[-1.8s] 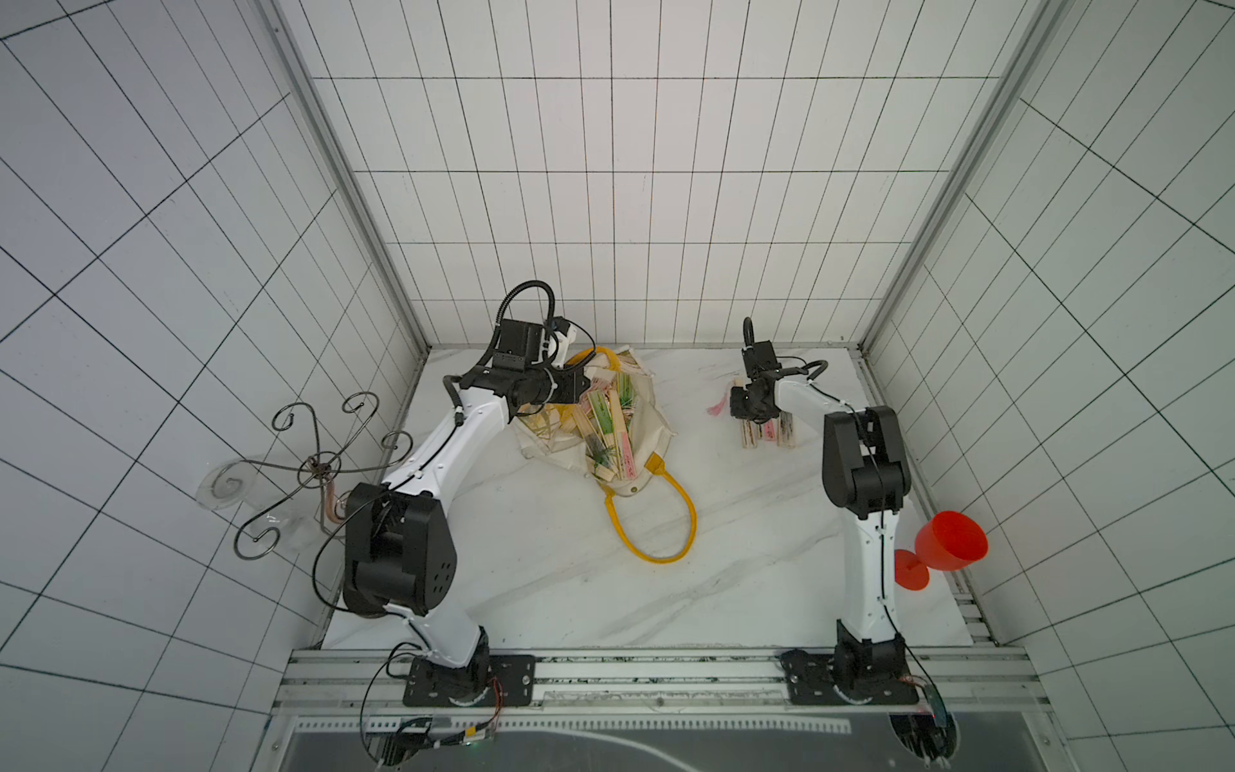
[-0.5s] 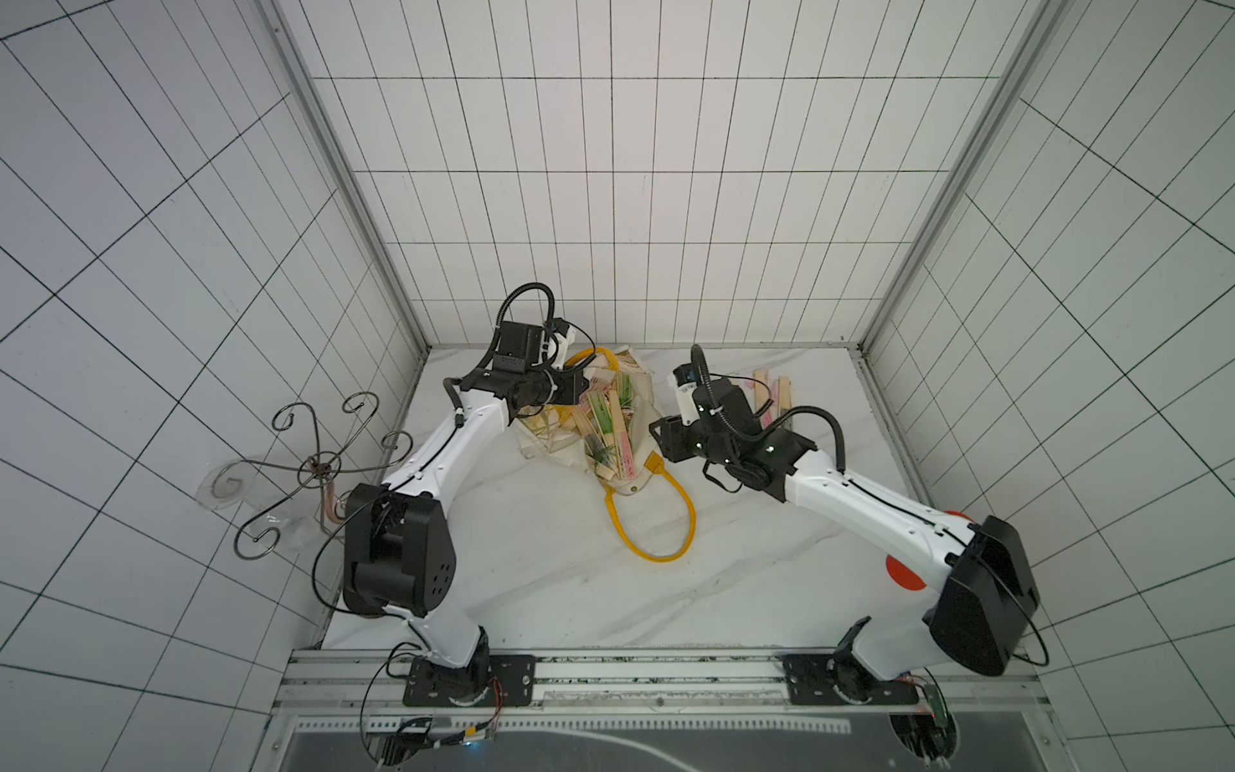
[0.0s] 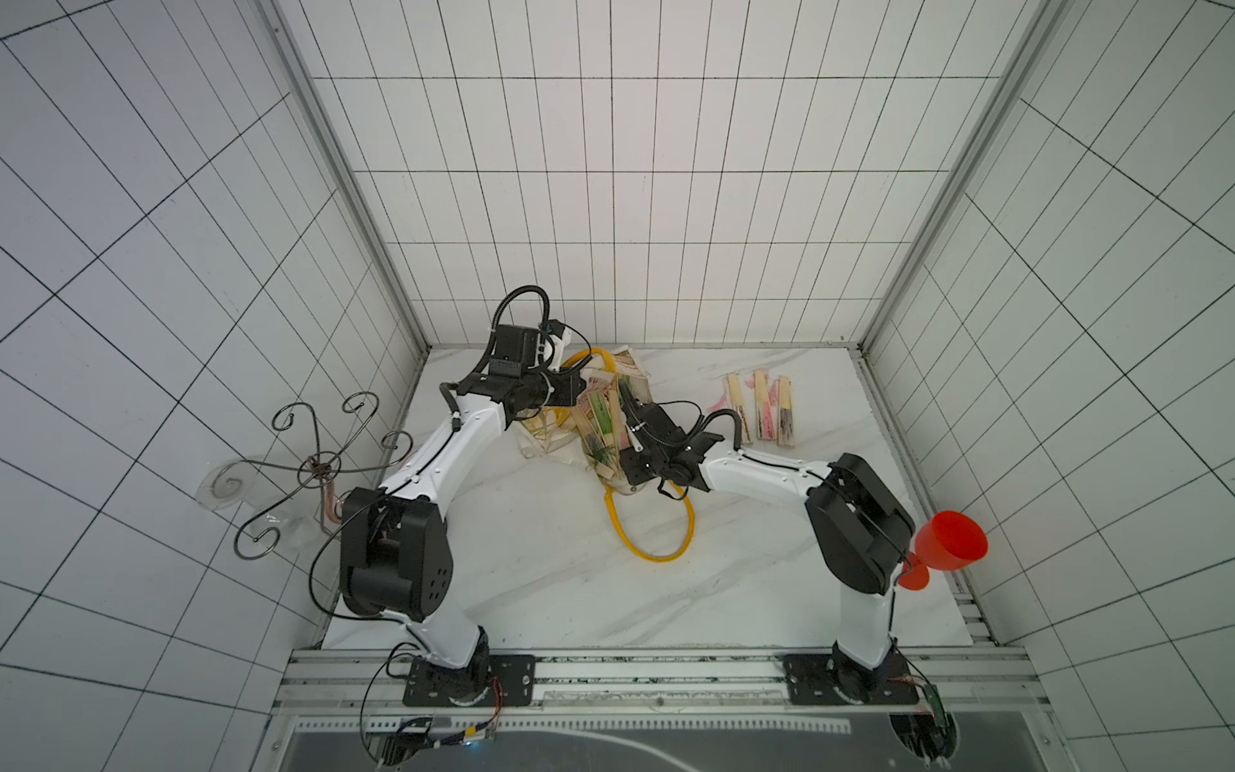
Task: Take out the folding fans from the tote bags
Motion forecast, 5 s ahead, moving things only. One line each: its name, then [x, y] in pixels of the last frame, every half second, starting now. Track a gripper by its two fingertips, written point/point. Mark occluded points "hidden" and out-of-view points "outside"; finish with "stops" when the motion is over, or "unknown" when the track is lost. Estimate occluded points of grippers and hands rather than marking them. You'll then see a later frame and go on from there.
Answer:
robot's right gripper: [623, 462]/[642, 455] [613, 430]/[637, 424] [606, 421]/[632, 416] [603, 420]/[627, 416] [605, 422]/[628, 416] [614, 438]/[637, 430] [610, 454]/[633, 445] [609, 462]/[632, 455] [611, 462]/[625, 459] [615, 459]/[624, 456] [620, 433]/[629, 431]

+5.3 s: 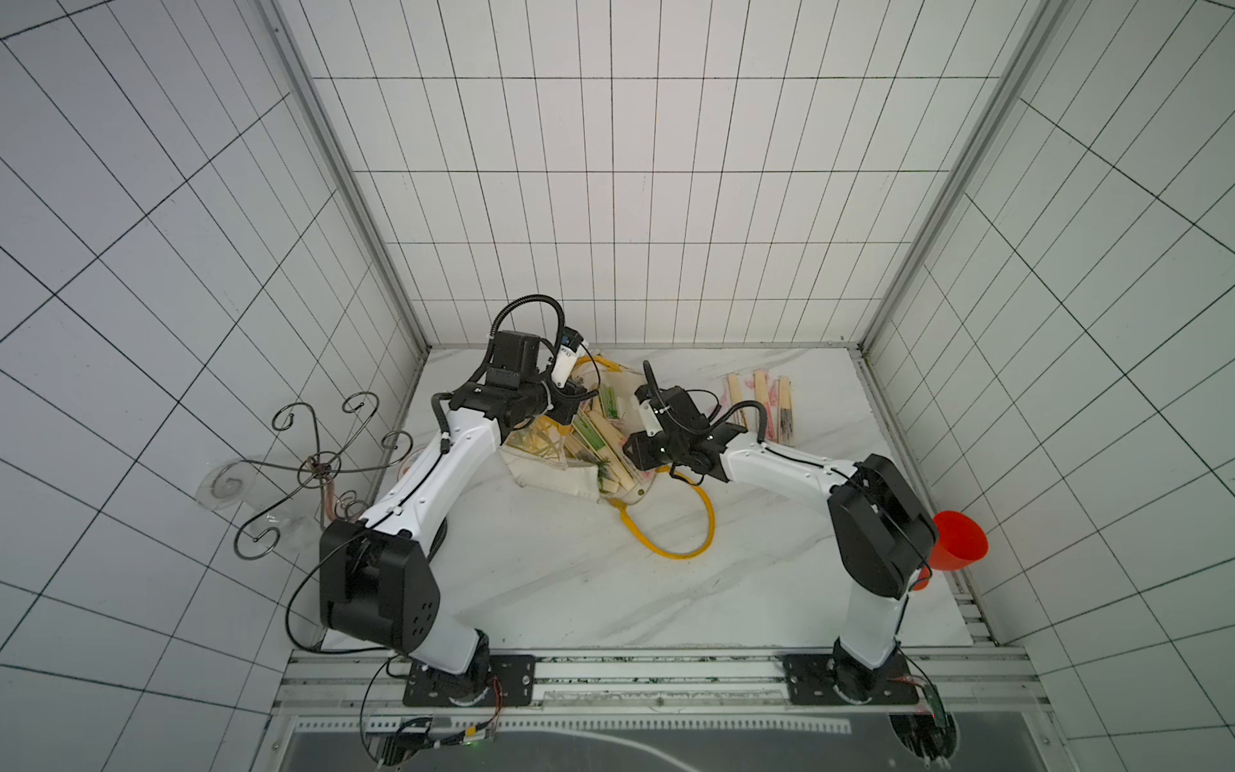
pink folding fan: [617, 444] [623, 455] [624, 452] [624, 450] [622, 440] [618, 433] [612, 448] [605, 463] stops
robot's right gripper: [622, 450]/[637, 446] [622, 464]/[641, 456] [611, 453]/[632, 446] [609, 457]/[625, 453] [612, 448]/[619, 447] [609, 433]/[615, 432] [600, 449]/[609, 450] [598, 460]/[609, 462] [603, 476]/[621, 470] [611, 470]/[629, 462] [589, 465]/[609, 454]

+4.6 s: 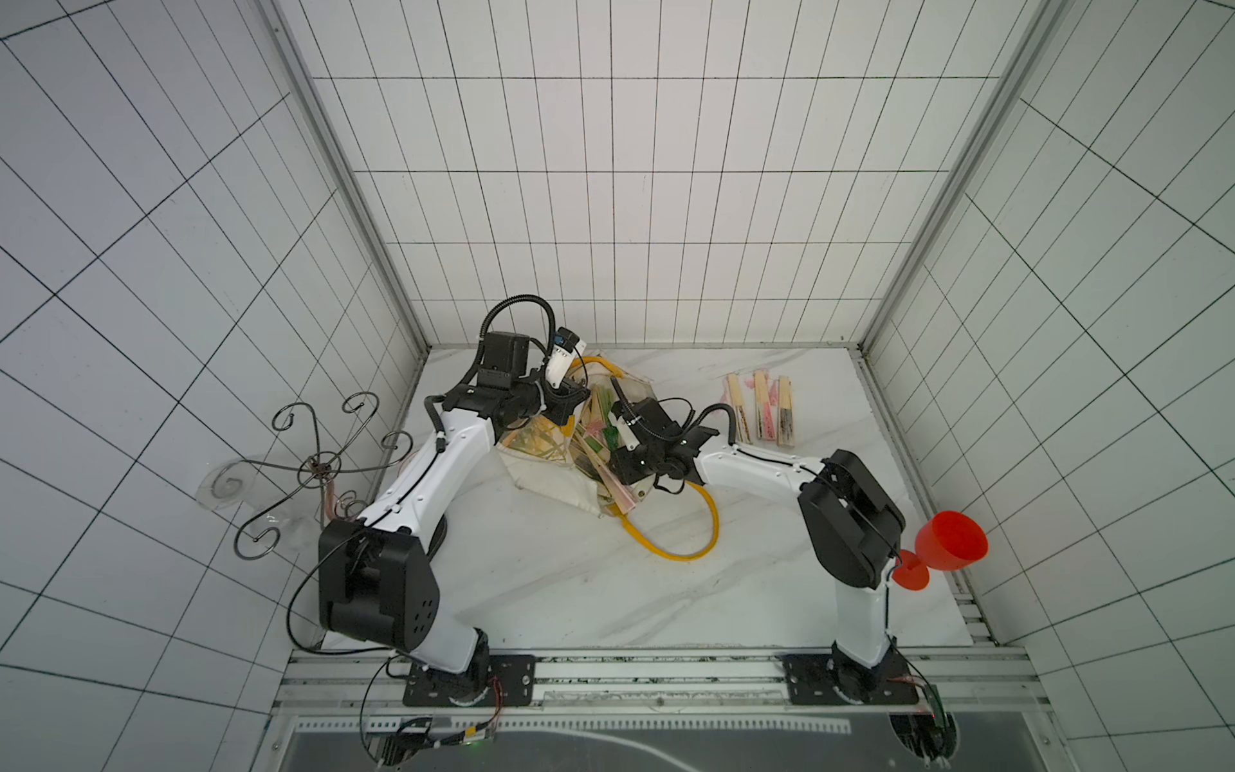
pink folding fan: [602, 471] [602, 472] [602, 473] [602, 473] [610, 462] [616, 458] [625, 482] stops

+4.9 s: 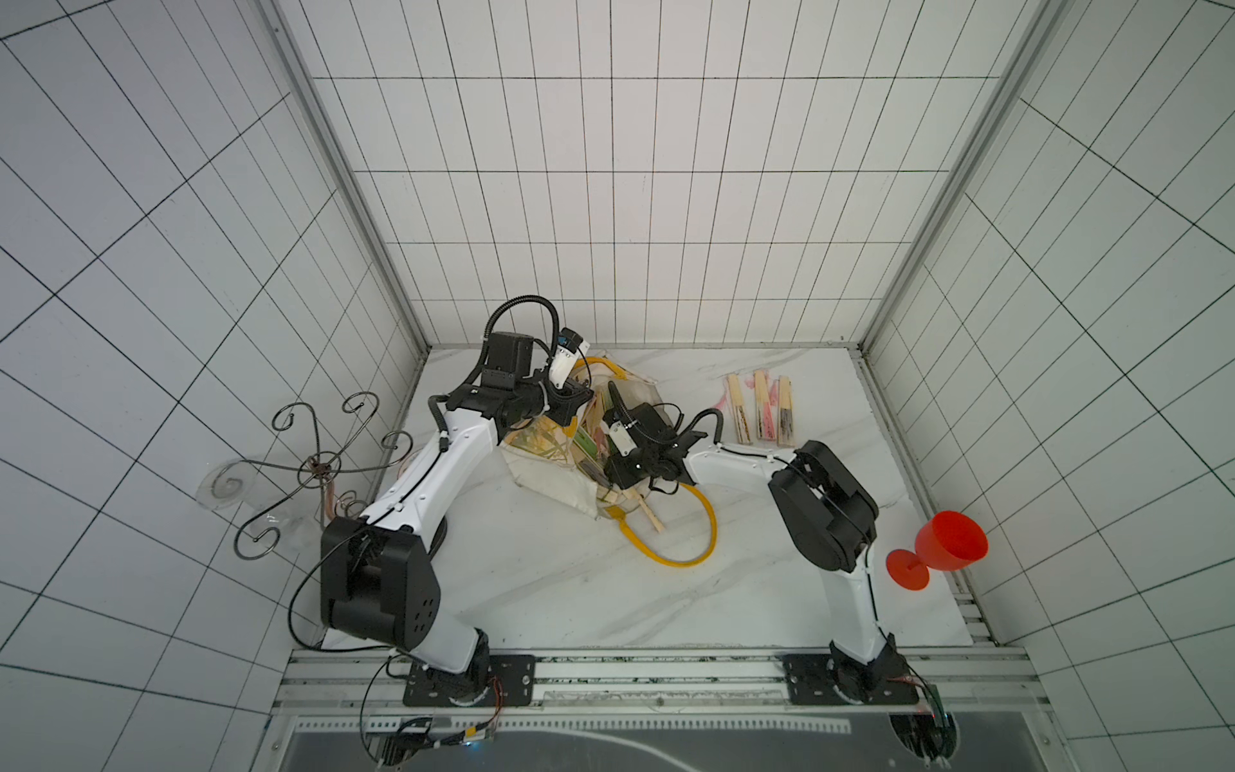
pink folding fan: [633, 488] [634, 486] [636, 483] [637, 482] [639, 487] [642, 492] [644, 493] [646, 492] [647, 492] [650, 488] [659, 471]
robot's right gripper: [607, 471]/[617, 465] [614, 465]/[617, 463] [617, 453]/[620, 452] [619, 457]/[622, 456] [619, 466]/[630, 463] [620, 462]/[633, 458] [634, 479]/[648, 474] [632, 488]/[649, 481] [636, 493]/[652, 486] [644, 492]/[654, 488] [652, 474]/[662, 471]

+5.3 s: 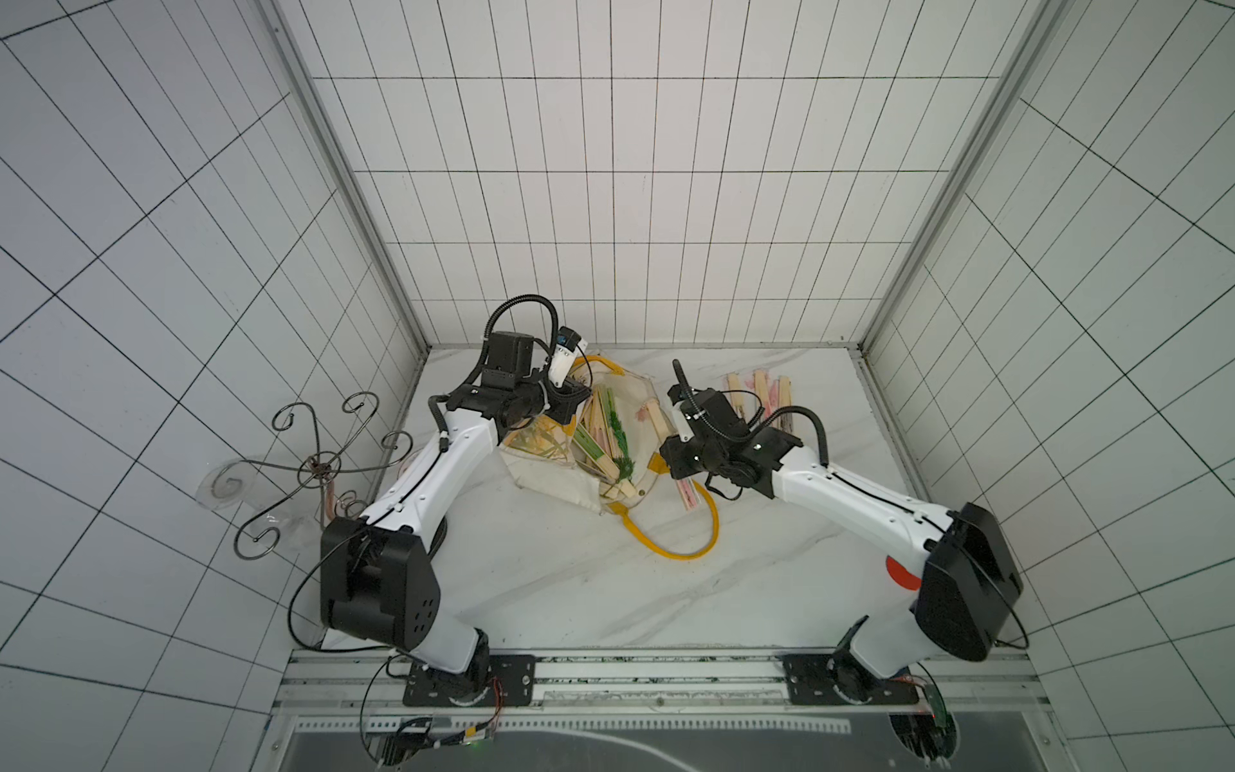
pink folding fan: [670, 457] [721, 437] [725, 418] [708, 406] stops
robot's right gripper: [664, 450]/[675, 447] [721, 421]/[733, 421] [721, 426]/[731, 427] [702, 399]/[712, 400] [699, 396]/[719, 397] [698, 384]/[715, 382] [629, 469]/[640, 463] [608, 492]/[625, 482] [589, 470]/[613, 458] [598, 463]/[611, 456] [596, 455]/[614, 447]

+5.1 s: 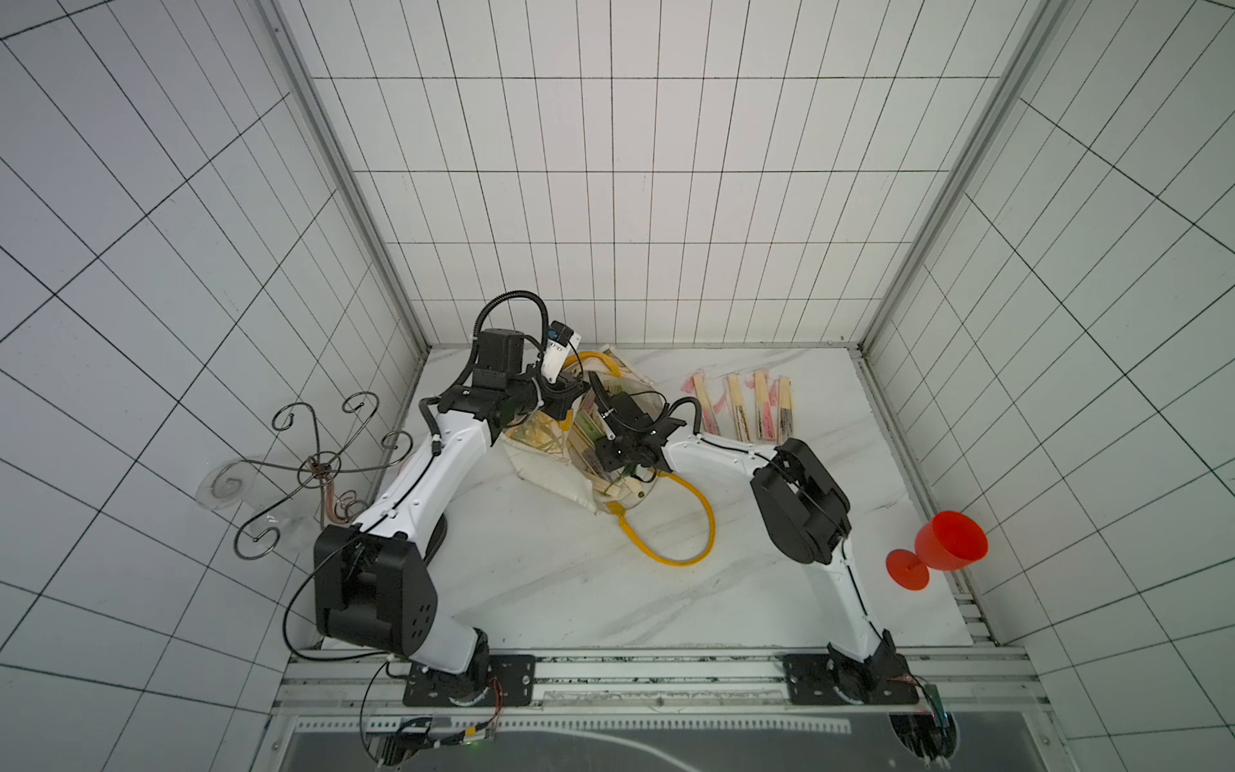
light green folding fan: [596, 446] [600, 446] [598, 446] [601, 447] [604, 448] [606, 433] [609, 412] [618, 429] stops
robot's right gripper: [599, 451]/[618, 443] [604, 441]/[624, 433] [605, 457]/[623, 448] [607, 477]/[618, 471] [612, 474]/[622, 469] [616, 462]/[624, 457] [610, 425]/[619, 421] [620, 425]/[621, 425] [620, 468]/[630, 462] [615, 474]/[629, 466] [608, 471]/[624, 462]

